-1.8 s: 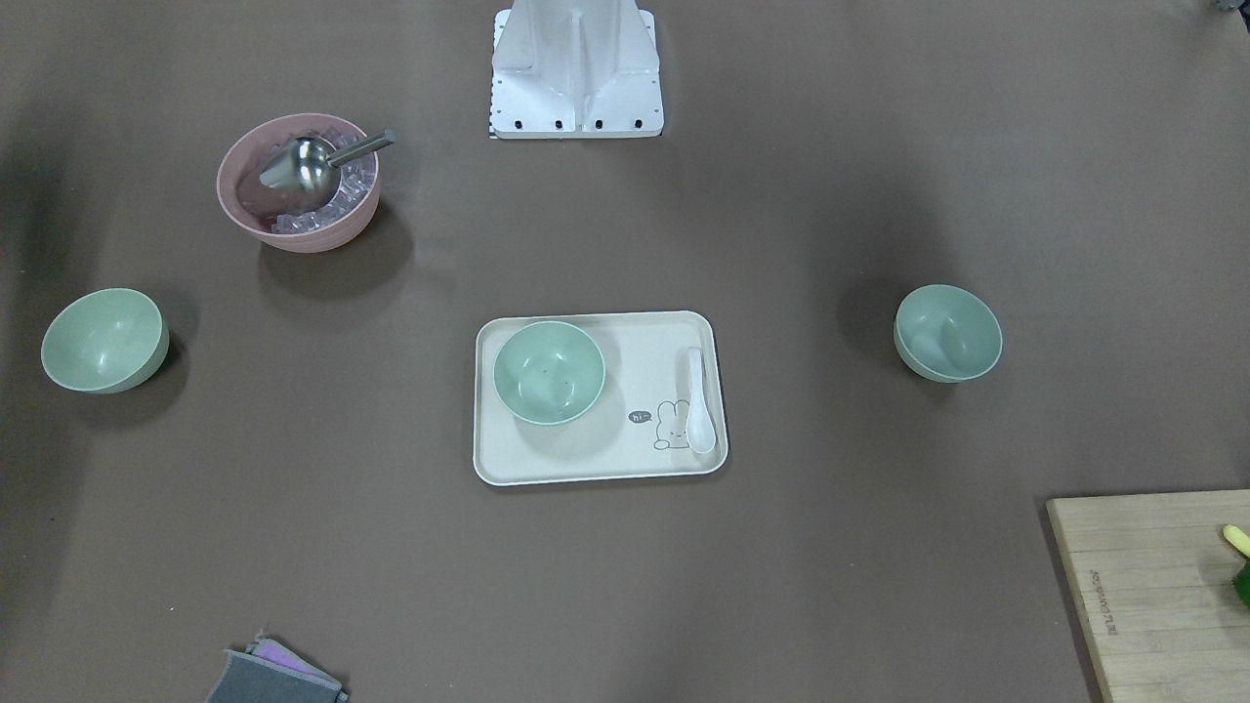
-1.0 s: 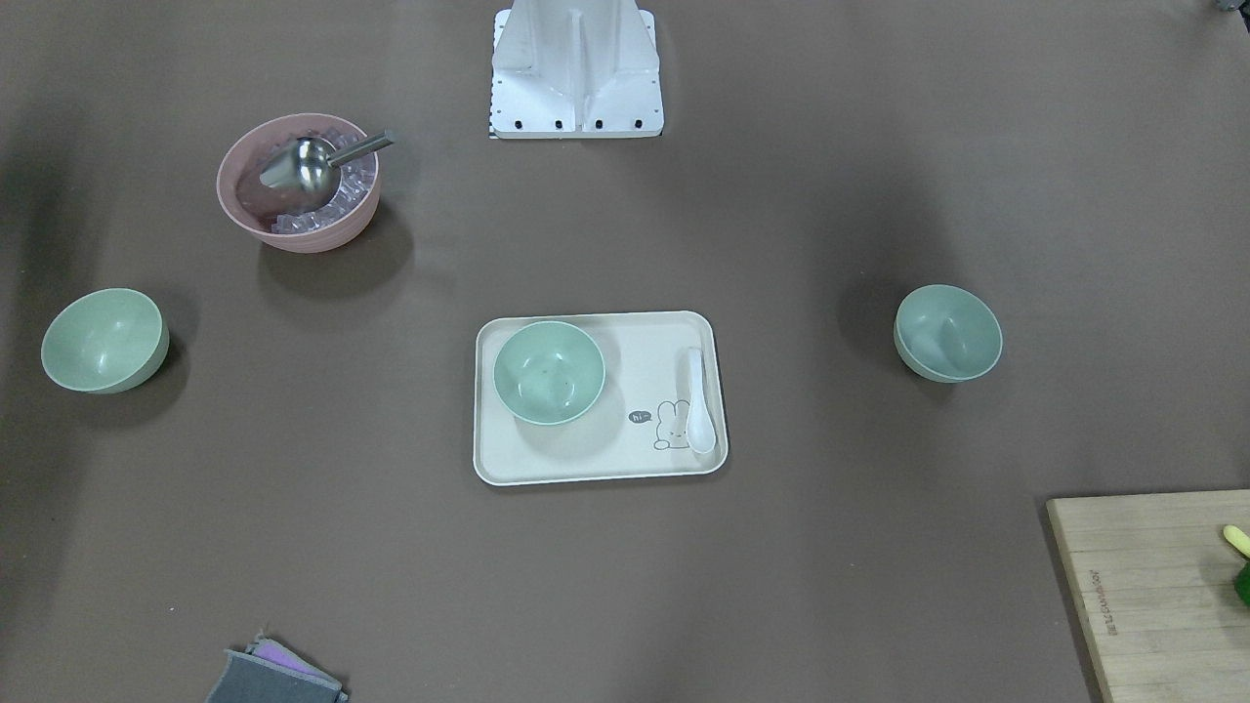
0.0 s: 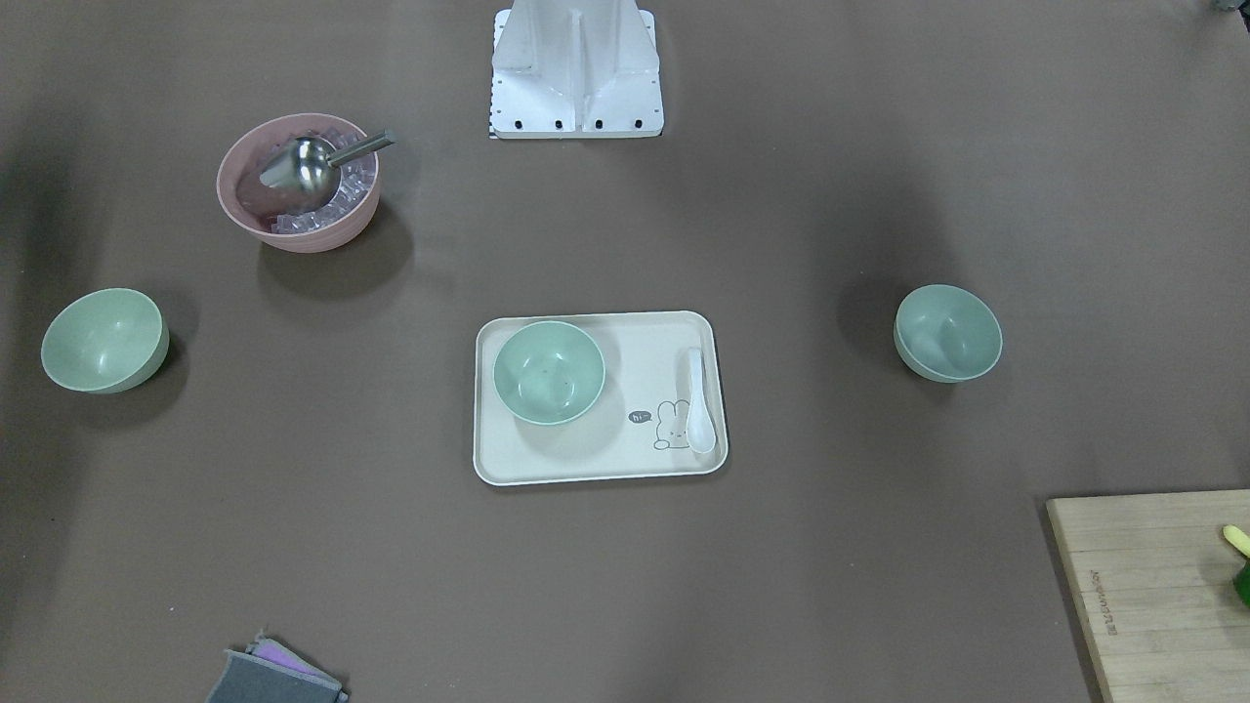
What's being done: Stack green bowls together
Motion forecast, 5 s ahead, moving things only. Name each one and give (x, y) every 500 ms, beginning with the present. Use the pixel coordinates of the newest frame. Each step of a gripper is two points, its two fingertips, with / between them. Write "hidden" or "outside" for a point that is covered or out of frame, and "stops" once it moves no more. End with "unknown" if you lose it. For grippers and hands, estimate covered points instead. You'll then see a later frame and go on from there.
robot's left gripper: outside outside outside outside outside outside outside outside/(1195, 319) (1147, 348)/(1075, 340) (1074, 359)/(1010, 350) (1019, 354)/(962, 343)

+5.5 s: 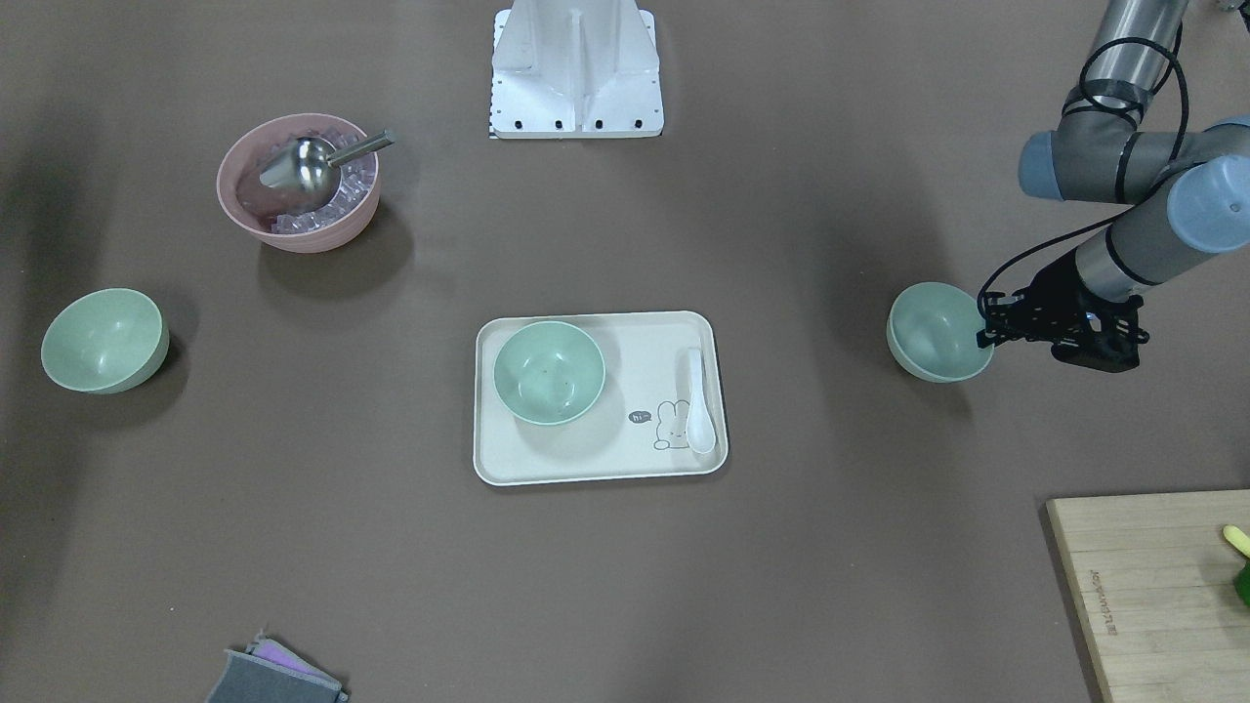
green bowl: (939, 332) (914, 345) (889, 359) (868, 366) (852, 367) (815, 364) (766, 359) (708, 355) (639, 354) (570, 354) (547, 357)
robot's left gripper: (980, 344)/(976, 343) (1010, 342)/(1009, 342) (967, 361)/(965, 361) (901, 362)/(898, 363) (894, 363)/(892, 364) (895, 361)/(892, 362) (865, 360)/(863, 361) (740, 349)/(738, 350) (630, 368)/(627, 368) (603, 356)/(601, 356) (592, 354)/(589, 354)
robot's right gripper: outside outside outside (47, 319)/outside (73, 343)/(4, 361) (62, 358)/(53, 360) (69, 357)/(65, 358) (59, 360)/(56, 361) (62, 364)/(58, 365) (66, 359)/(63, 360) (71, 355)/(67, 356)

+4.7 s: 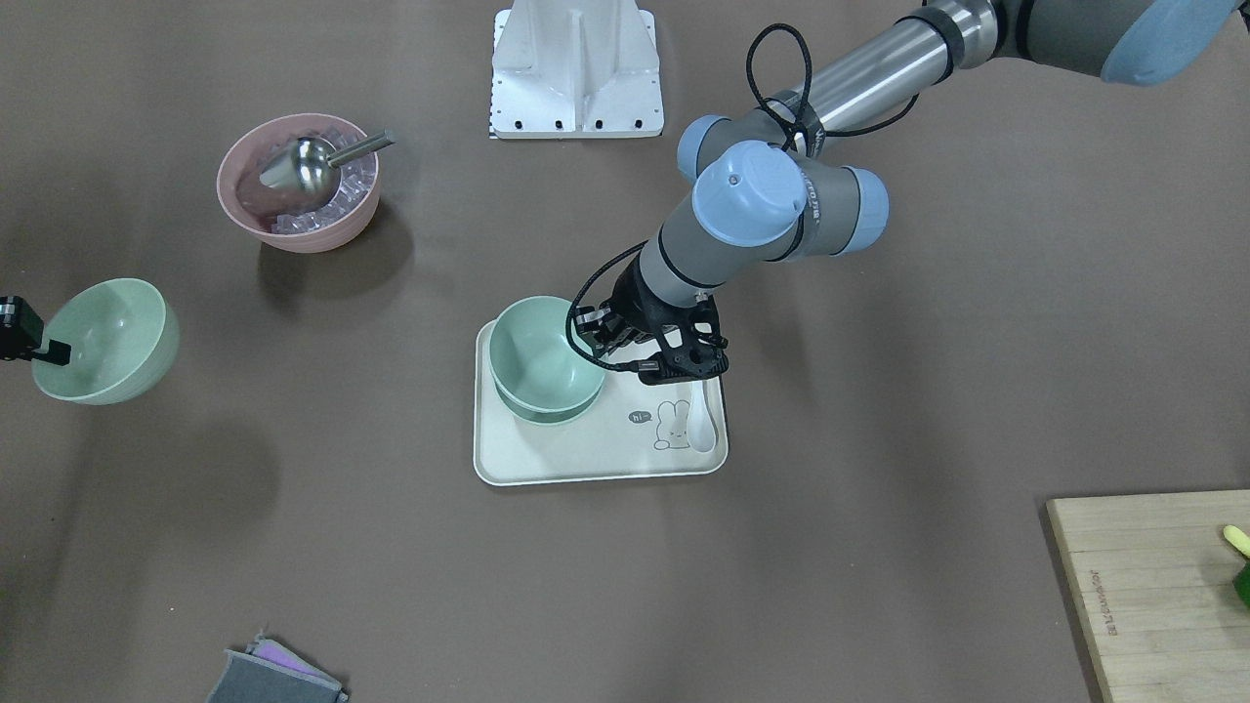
green bowl: (106, 342) (115, 337) (124, 332) (197, 327) (326, 321) (416, 321) (481, 326) (537, 330) (538, 331) (540, 339) (543, 353)
robot's left gripper: (598, 352)/(596, 353) (590, 355)/(588, 355) (595, 359)/(591, 359) (638, 370)/(579, 373) (770, 390)/(706, 395) (888, 395)/(829, 397) (896, 397)/(837, 399) stops
robot's right gripper: (68, 357)/(64, 358) (72, 355)/(68, 356) (83, 349)/(79, 350) (108, 347)/(105, 348) (268, 336)/(265, 337) (400, 330)/(396, 331) (470, 347)/(466, 348) (495, 341)/(492, 342) (498, 340)/(495, 341) (492, 351)/(489, 351) (501, 359)/(485, 363)

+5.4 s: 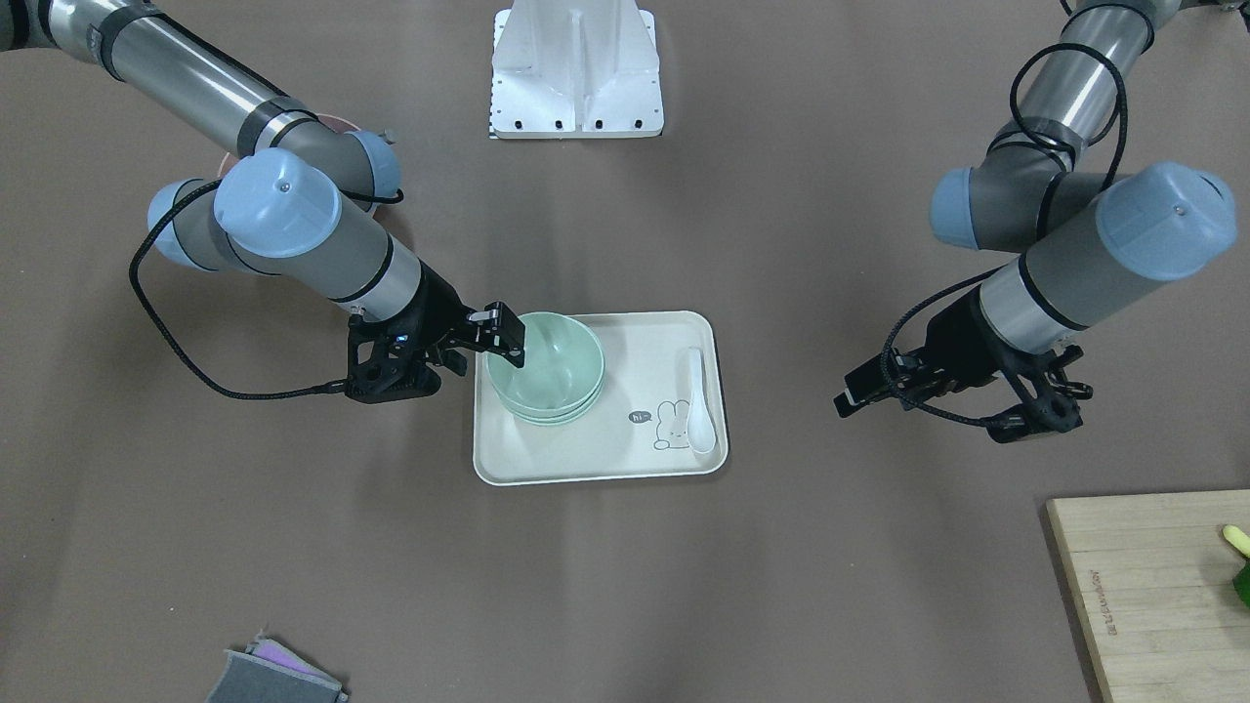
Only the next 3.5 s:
robot's left gripper: (898, 404)/(840, 410) (900, 405)/(843, 410) (1028, 427)/(967, 427) outside/(1218, 413) outside outside outside outside
robot's right gripper: (517, 361)/(468, 369) (482, 371)/(415, 379) (294, 440)/(220, 443) (6, 464)/outside outside outside outside outside

